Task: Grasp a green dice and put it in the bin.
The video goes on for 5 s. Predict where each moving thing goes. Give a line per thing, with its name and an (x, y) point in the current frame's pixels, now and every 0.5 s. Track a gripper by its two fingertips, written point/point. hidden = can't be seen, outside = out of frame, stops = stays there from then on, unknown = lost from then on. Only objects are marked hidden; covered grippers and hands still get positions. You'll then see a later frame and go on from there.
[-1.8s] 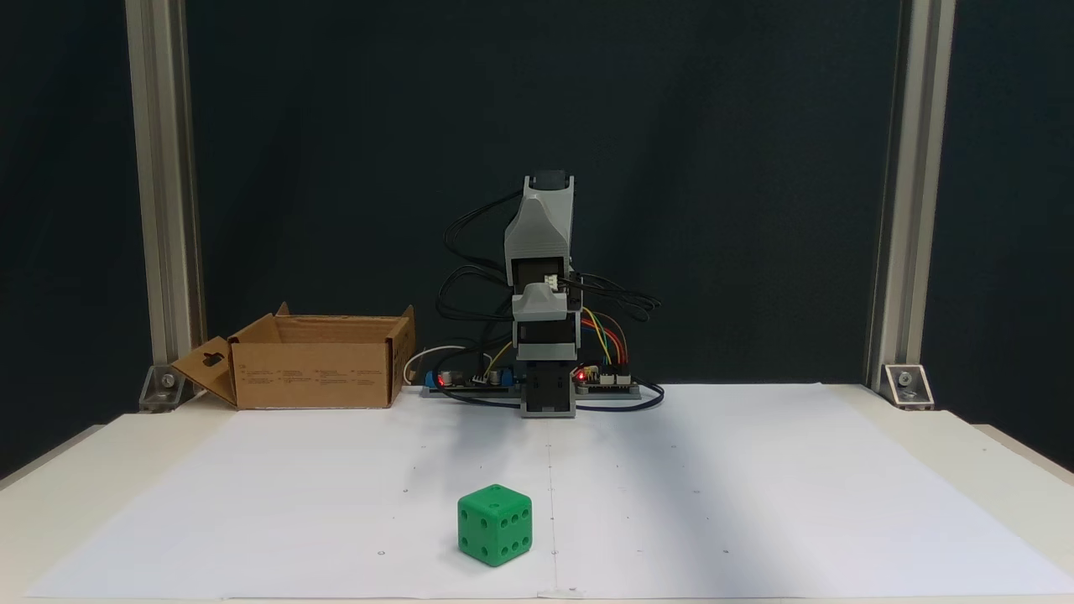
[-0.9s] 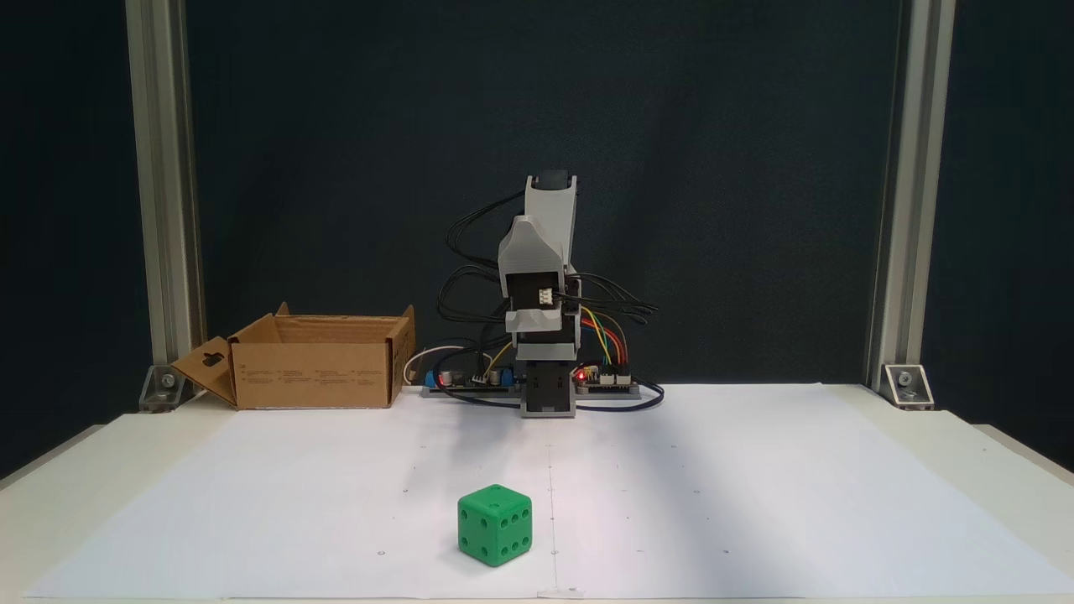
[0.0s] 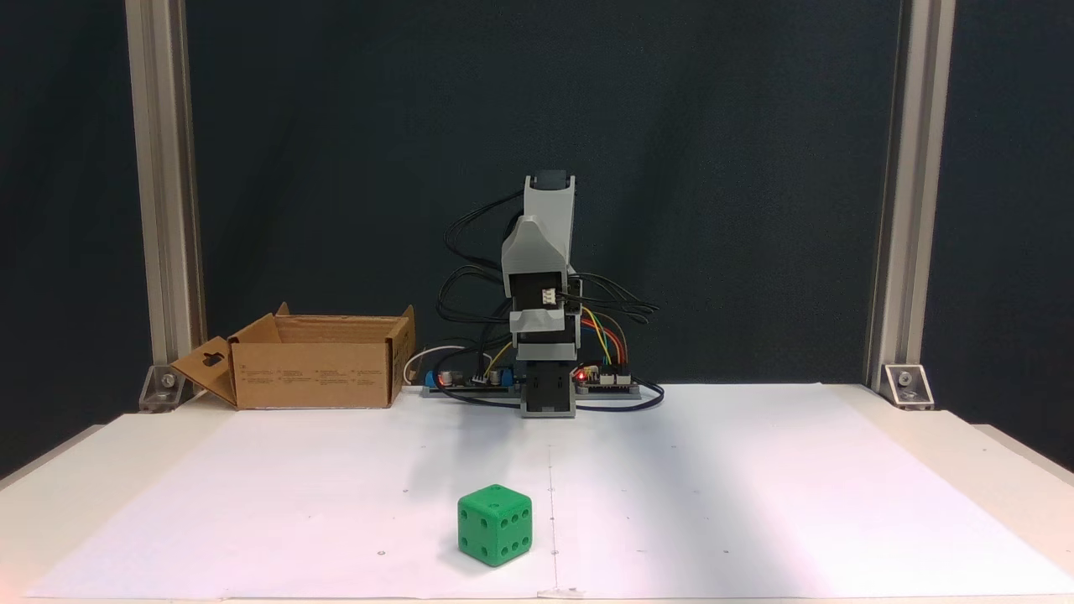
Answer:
gripper: (540, 219)/(538, 287) (528, 271)/(530, 339) (536, 195)/(529, 267) (575, 331)/(544, 353) (567, 337)/(534, 353) (532, 317)/(503, 342) (595, 334)/(550, 358) (587, 388)/(542, 407) (564, 395)/(528, 410) (546, 383)/(512, 403) (555, 431)/(520, 439)

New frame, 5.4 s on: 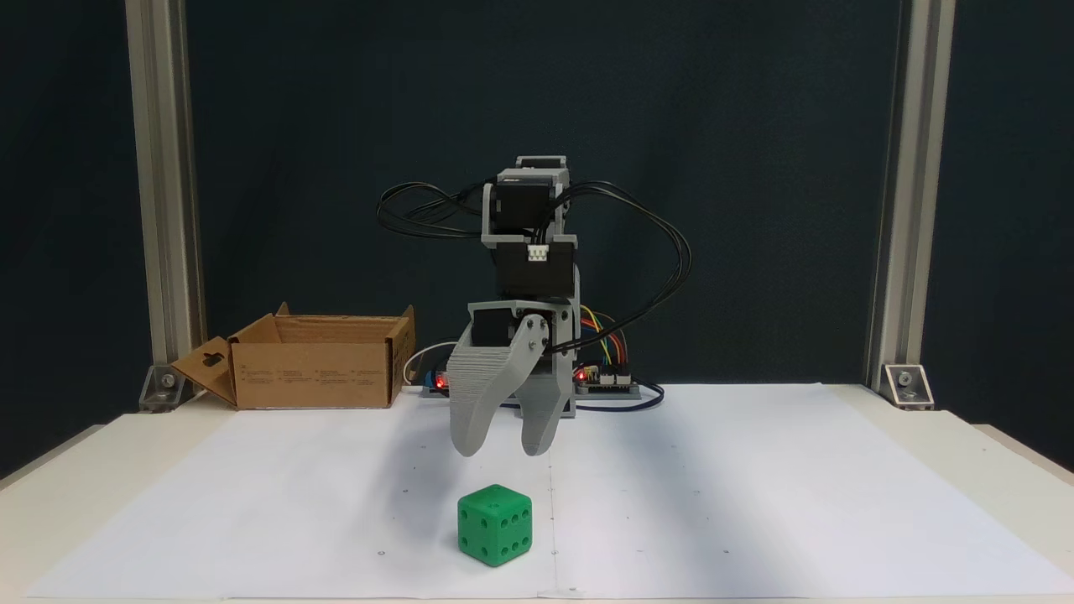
green dice: (495, 525) (495, 525) (495, 525) (499, 524) (500, 502) (467, 404) (433, 306) (329, 232) (321, 251) (357, 298) (332, 314)
gripper: (559, 440)/(520, 446) (561, 461)/(519, 464) (556, 514)/(515, 510) (548, 533)/(511, 524) (521, 543)/(501, 538) (469, 521)/(456, 516) (443, 300)/(434, 312) (280, 207)/(297, 227) (280, 219)/(301, 233) (339, 326)/(358, 329) (303, 319)/(319, 330)

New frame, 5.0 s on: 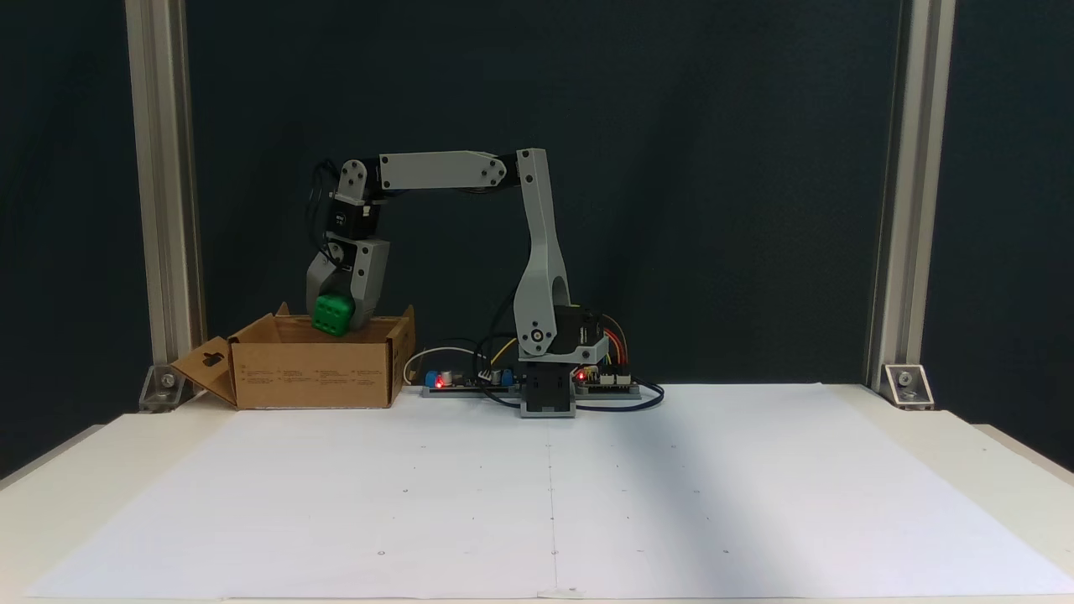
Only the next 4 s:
gripper: (303, 319)/(319, 330) (282, 295)/(314, 320) (227, 202)/(272, 247) (429, 106)/(439, 190) (495, 190)/(495, 264) (503, 206)/(500, 282) (510, 223)/(510, 300) (515, 298)/(517, 366) (504, 268)/(509, 339)

